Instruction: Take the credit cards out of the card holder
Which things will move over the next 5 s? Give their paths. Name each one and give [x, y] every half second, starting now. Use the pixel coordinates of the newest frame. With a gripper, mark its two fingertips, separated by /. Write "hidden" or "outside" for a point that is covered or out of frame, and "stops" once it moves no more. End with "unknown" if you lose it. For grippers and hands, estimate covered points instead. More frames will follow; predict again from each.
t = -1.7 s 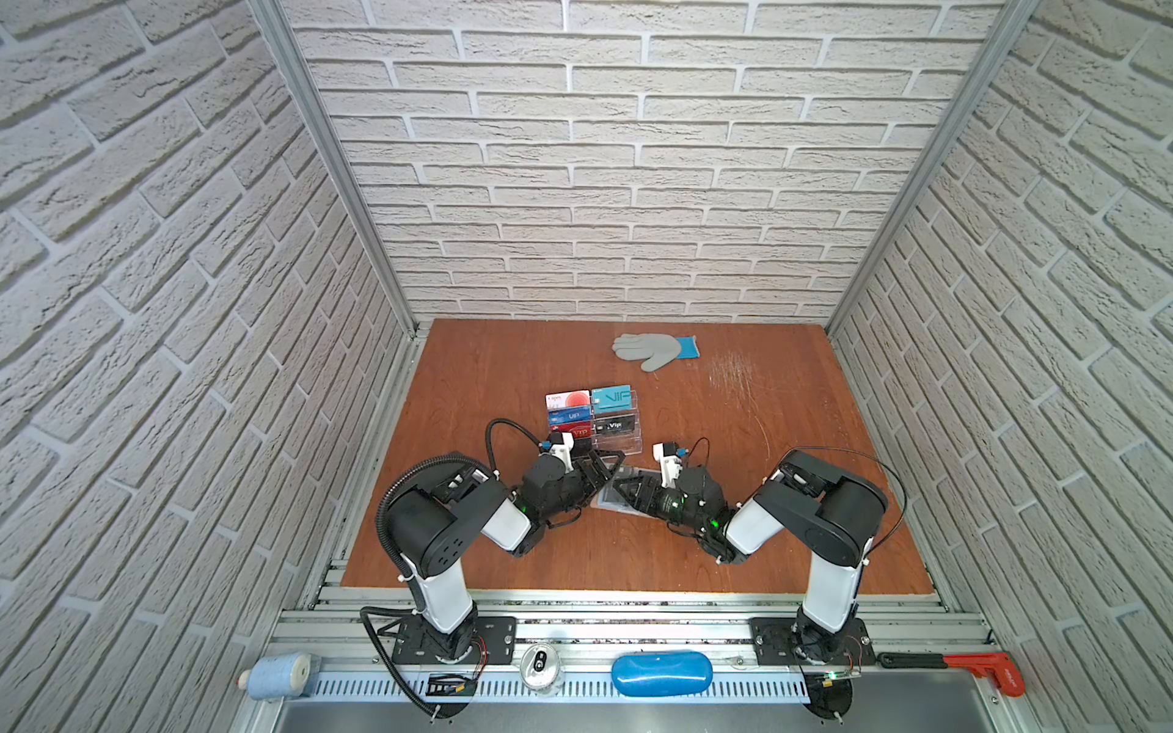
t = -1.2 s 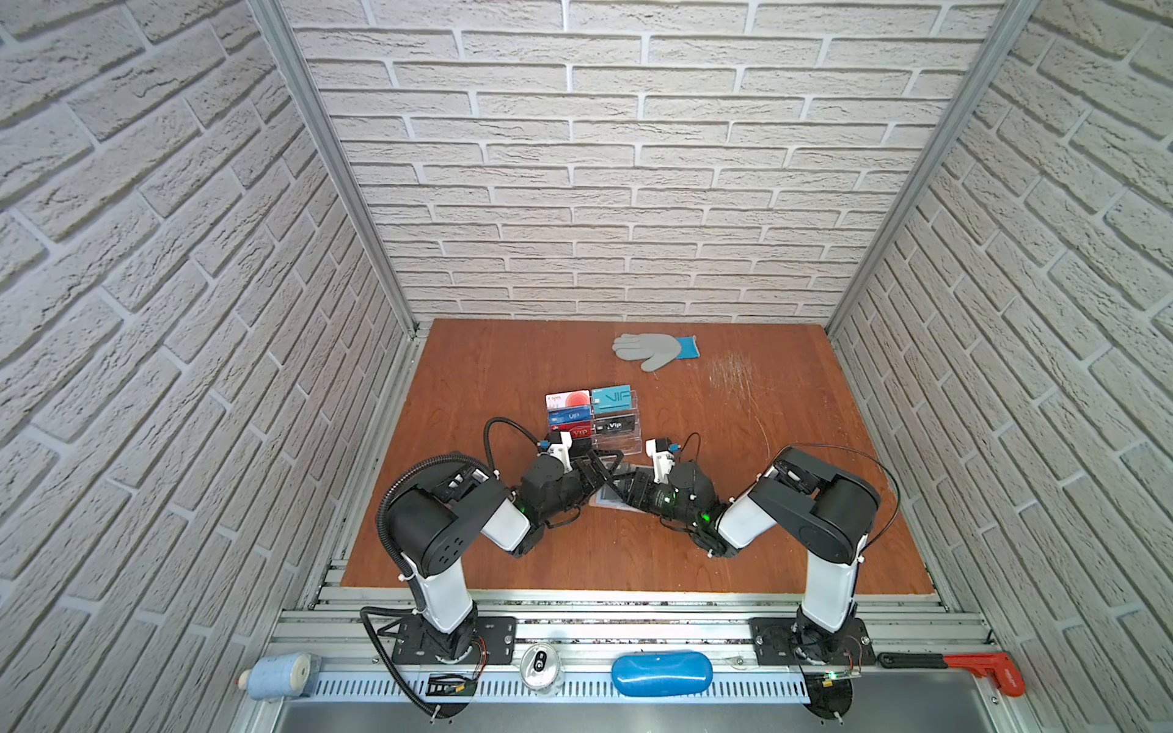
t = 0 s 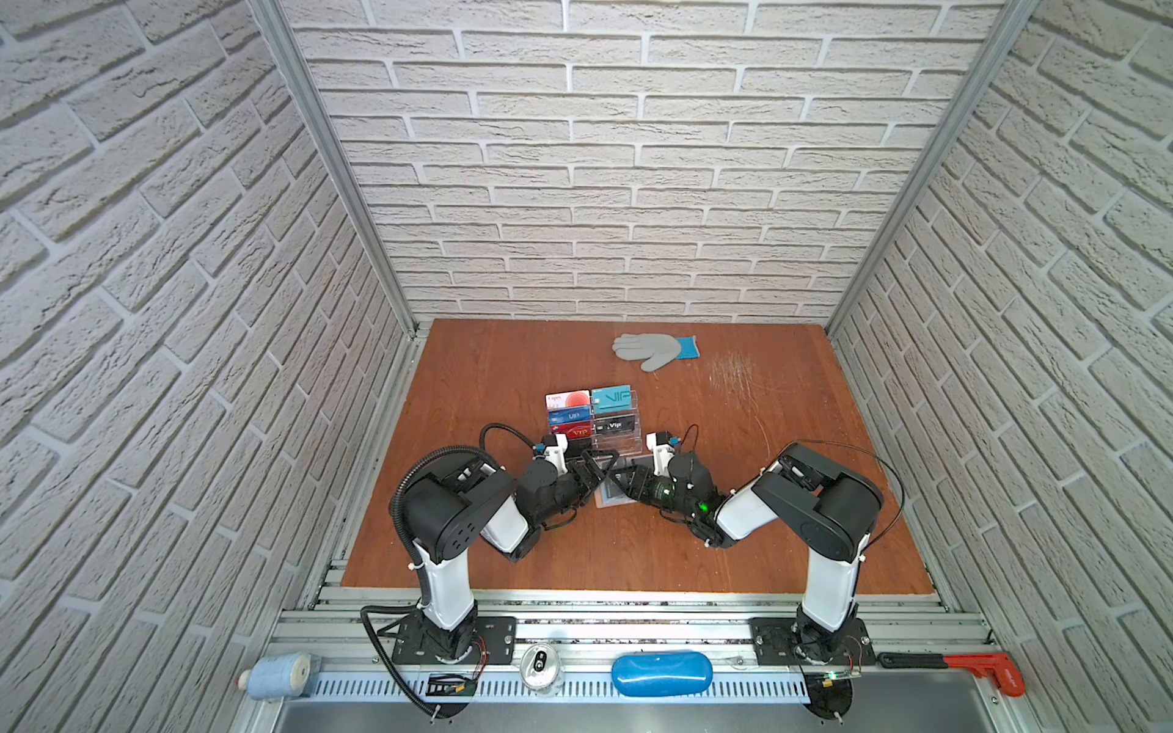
black credit card: [616, 482] [616, 482] [618, 482] [619, 480] [623, 480] [627, 479] [632, 478] [640, 476] [652, 464] [663, 425] [647, 410]
left gripper: [616, 454]/[599, 482] [618, 454]/[601, 482] [618, 454]/[601, 482] [619, 453]/[601, 482] [619, 453]/[601, 482] [619, 454]/[602, 482] [619, 454]/[603, 482] [621, 454]/[604, 481] [621, 453]/[604, 478] [610, 434]/[596, 458] [557, 423]/[552, 447]
right gripper: [612, 473]/[616, 480] [614, 475]/[618, 480] [618, 475]/[621, 480] [623, 476]/[627, 482] [629, 476]/[630, 482] [632, 475]/[634, 481] [637, 474]/[639, 479] [646, 472]/[647, 478] [657, 461]/[659, 467] [667, 423]/[669, 429] [651, 409]/[651, 414]

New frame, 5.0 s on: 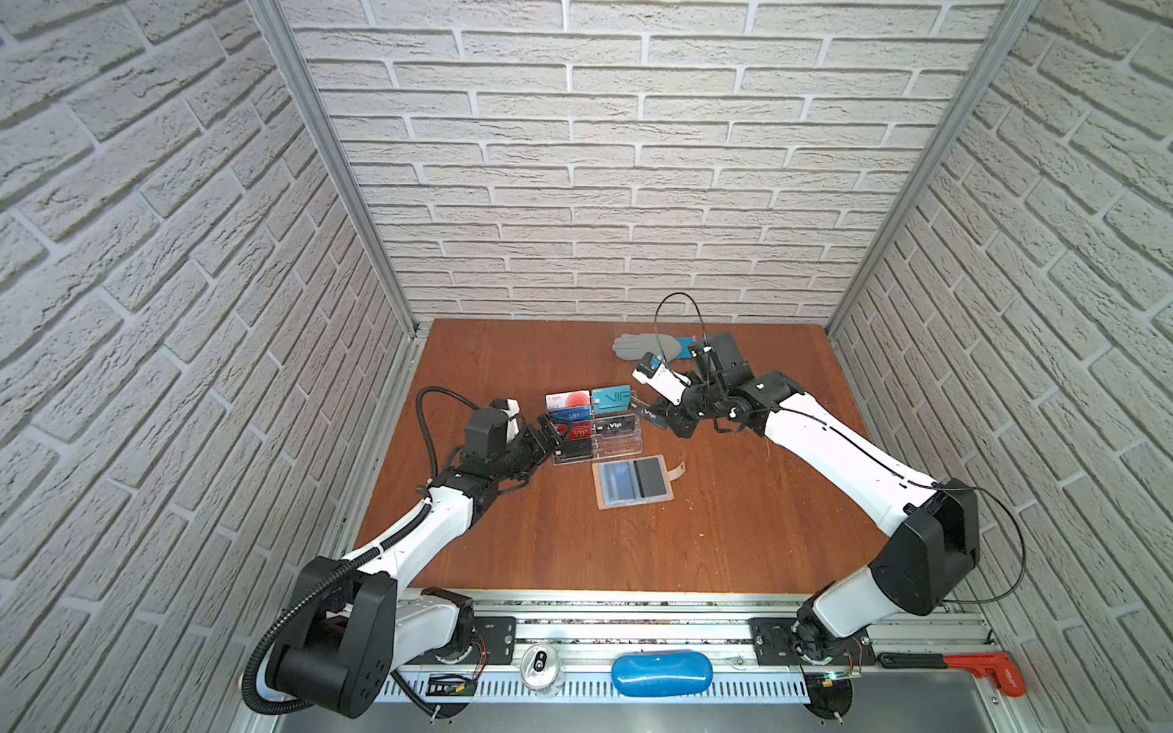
black credit card: [647, 410] [631, 417] [621, 421] stops
left gripper: [557, 423]/[552, 447] [552, 421]/[548, 446] [551, 420]/[547, 445] [552, 419]/[548, 445] [554, 418]/[549, 443] [555, 417]/[550, 443] [555, 416]/[550, 442] [562, 415]/[559, 440] [570, 413]/[570, 437] stops
right gripper: [651, 409]/[651, 414] [633, 414]/[633, 419] [622, 416]/[622, 421] [619, 415]/[619, 421] [617, 413]/[618, 422] [619, 412]/[621, 424] [626, 411]/[630, 425] [641, 391]/[649, 409] [640, 388]/[650, 407] [616, 412]/[625, 429] [606, 417]/[615, 434]

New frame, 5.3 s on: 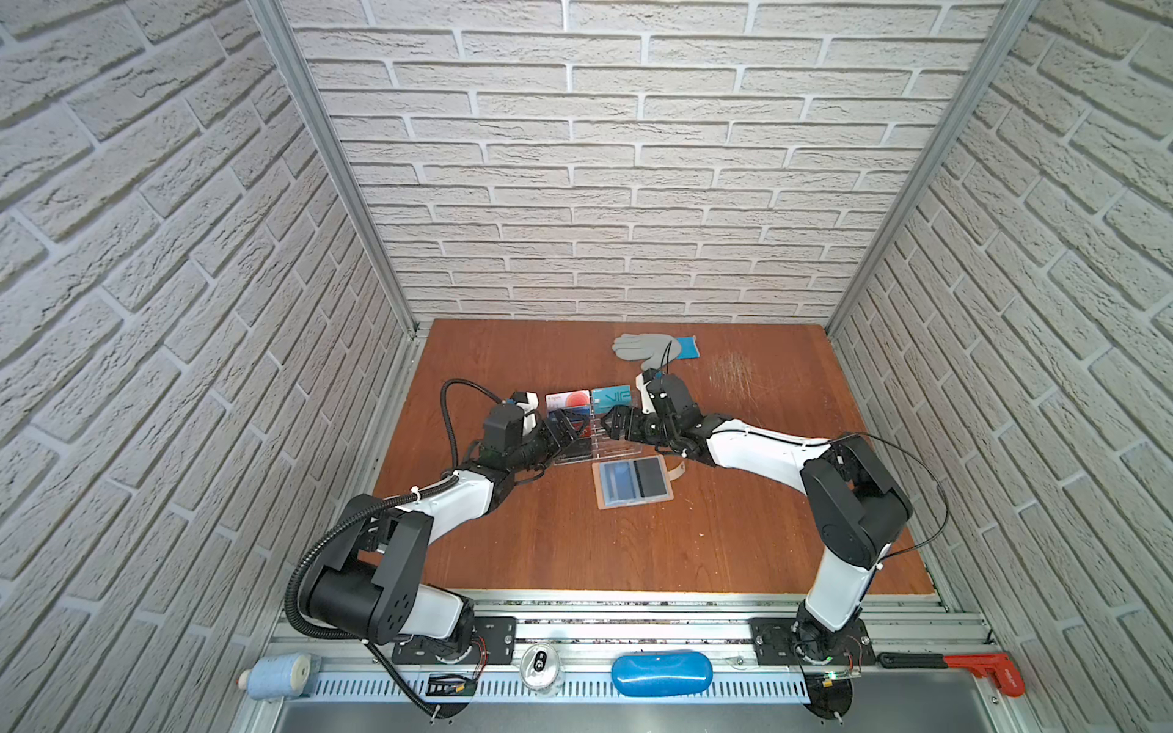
left gripper: [572, 414]/[574, 438] [571, 414]/[573, 438] [570, 415]/[572, 438] [569, 417]/[571, 440] [564, 419]/[566, 443] [598, 434]/[590, 460] [630, 455]/[614, 482] stops
right gripper: [601, 420]/[610, 436] [609, 422]/[618, 442] [621, 425]/[628, 449] [620, 423]/[627, 449] [621, 416]/[627, 443] [645, 424]/[648, 451] [660, 453]/[662, 482] [660, 457]/[663, 483] [662, 465]/[665, 489] stops

